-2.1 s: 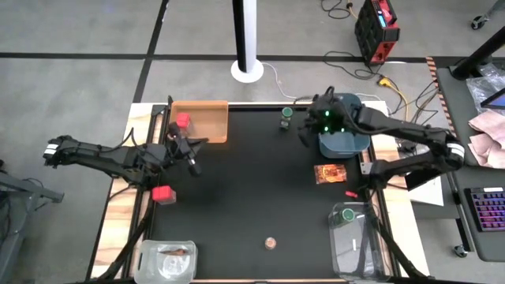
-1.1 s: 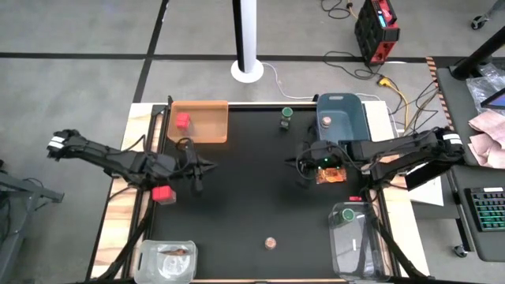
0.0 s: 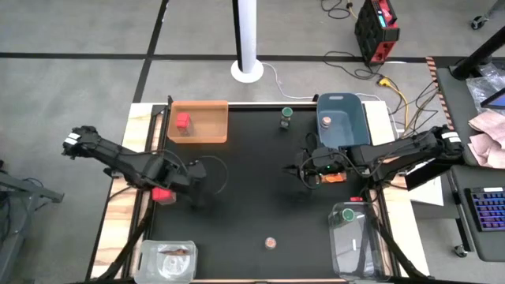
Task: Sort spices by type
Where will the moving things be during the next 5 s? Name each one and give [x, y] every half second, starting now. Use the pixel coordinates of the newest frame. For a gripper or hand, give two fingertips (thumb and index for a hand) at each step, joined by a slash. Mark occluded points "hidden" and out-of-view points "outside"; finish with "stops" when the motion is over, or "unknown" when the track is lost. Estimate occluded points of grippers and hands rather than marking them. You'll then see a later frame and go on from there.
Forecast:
left gripper: [196, 191]/[189, 199] [187, 191]/[175, 201] [177, 190]/[161, 202] [175, 190]/[158, 203] [175, 190]/[157, 203] [174, 190]/[157, 203] [172, 191]/[159, 202] [171, 191]/[160, 201] [173, 192]/[162, 203] [177, 194]/[166, 204] [190, 170]/[187, 181]

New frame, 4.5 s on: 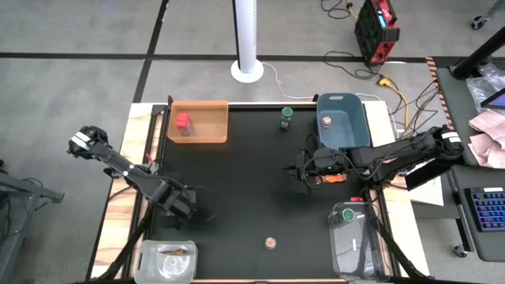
left gripper: [177, 194]/[166, 204] [190, 170]/[187, 181] [200, 122]/[201, 135] [203, 113]/[208, 124] [203, 114]/[208, 125] [204, 116]/[209, 127] [204, 116]/[210, 127] [202, 113]/[212, 129] [203, 115]/[214, 134] [207, 123]/[216, 144] [211, 131]/[218, 153]
right gripper: [282, 170]/[282, 168] [282, 170]/[282, 168] [283, 170]/[283, 168] [283, 170]/[283, 168] [283, 170]/[283, 168] [283, 170]/[283, 168] [283, 170]/[283, 168] [284, 170]/[284, 168] [287, 170]/[287, 166] [296, 171]/[295, 161] [304, 172]/[302, 157]
human hand: outside outside outside outside [177, 282]/[183, 271] [176, 282]/[181, 271] [177, 280]/[183, 259] [176, 281]/[179, 261] [175, 281]/[177, 262] outside outside

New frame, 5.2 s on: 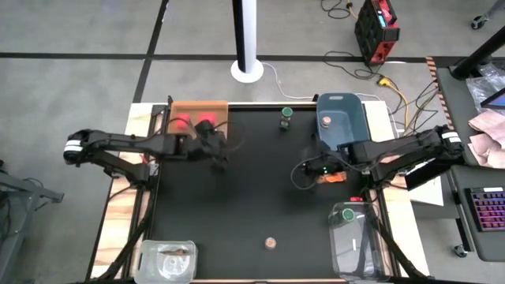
left gripper: [212, 134]/[219, 157] [226, 145]/[231, 169] [234, 146]/[242, 170] [230, 145]/[238, 169] [226, 149]/[232, 172] [226, 155]/[231, 177] [227, 153]/[232, 173] stops
right gripper: [307, 173]/[305, 155] [318, 179]/[315, 159] [322, 182]/[318, 162] [324, 183]/[320, 163] [325, 183]/[322, 163] [326, 183]/[322, 163] [327, 183]/[323, 163] [326, 183]/[322, 163] [325, 182]/[320, 164] [325, 182]/[320, 164] [320, 180]/[317, 167]

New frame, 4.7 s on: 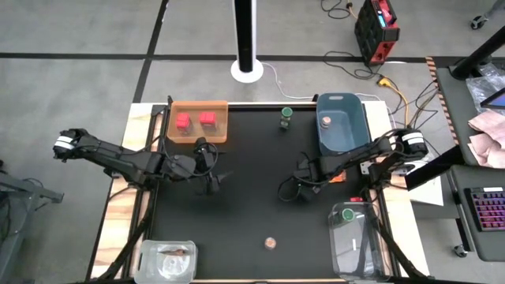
orange spice packet: [331, 174] hidden hidden hidden hidden [304, 182] [304, 182] [303, 181] [297, 177] [283, 170] [269, 162]
left gripper: [227, 153]/[234, 172] [227, 153]/[231, 173] [227, 153]/[231, 173] [227, 153]/[231, 173] [227, 152]/[232, 172] [228, 153]/[233, 173] [231, 156]/[233, 177] [232, 157]/[234, 178] [235, 156]/[238, 178] [243, 154]/[248, 176] [252, 153]/[258, 174]
right gripper: [325, 181]/[320, 165] [317, 178]/[314, 168] [309, 179]/[305, 168] [308, 180]/[306, 172] [307, 180]/[305, 176] [303, 182]/[302, 179] [302, 182]/[301, 180] [302, 182]/[301, 179] [296, 179]/[296, 176] [283, 171]/[284, 169] [270, 164]/[271, 162]

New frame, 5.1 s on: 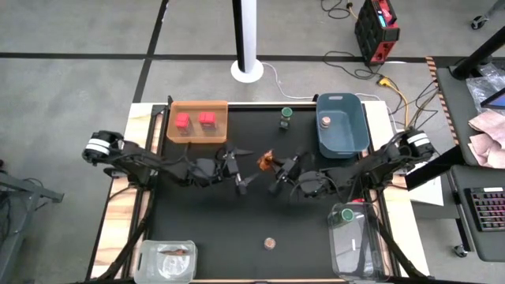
orange spice packet: [266, 160] [262, 164] [261, 171] [260, 188] [259, 195] [262, 199] [265, 202] [268, 206] [271, 209] [272, 210] [263, 220]
left gripper: [253, 152]/[260, 174] [257, 159]/[259, 171] [258, 170]/[258, 173] [258, 185]/[257, 187] [257, 191]/[256, 193] [257, 194]/[256, 197] [260, 196]/[258, 203] [263, 196]/[260, 210] [266, 197]/[262, 217] [268, 204]/[266, 213] [260, 218]/[259, 220]
right gripper: [267, 163]/[269, 160] [264, 166]/[266, 164] [265, 172]/[266, 168] [266, 194]/[266, 178] [265, 198]/[265, 191] [267, 200]/[267, 197] [270, 203]/[270, 200] [273, 205]/[272, 203] [275, 208]/[275, 206] stops

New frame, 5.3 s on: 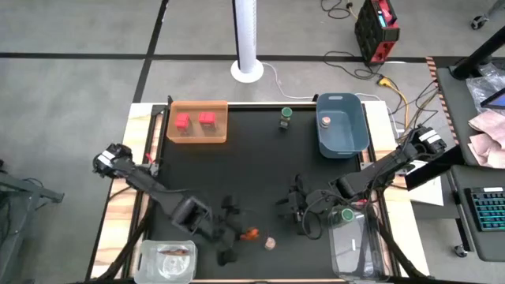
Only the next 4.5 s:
orange spice packet: [249, 234] hidden hidden hidden [177, 266] [177, 266] [178, 267] [178, 267] [177, 267] hidden
left gripper: [247, 233]/[245, 235] [212, 249]/[211, 252] [177, 266]/[176, 268] [171, 268]/[170, 270] [172, 266]/[172, 269] [173, 266]/[172, 268] [175, 264]/[173, 272] [175, 260]/[173, 275] [182, 252]/[183, 267] [196, 244]/[198, 256]

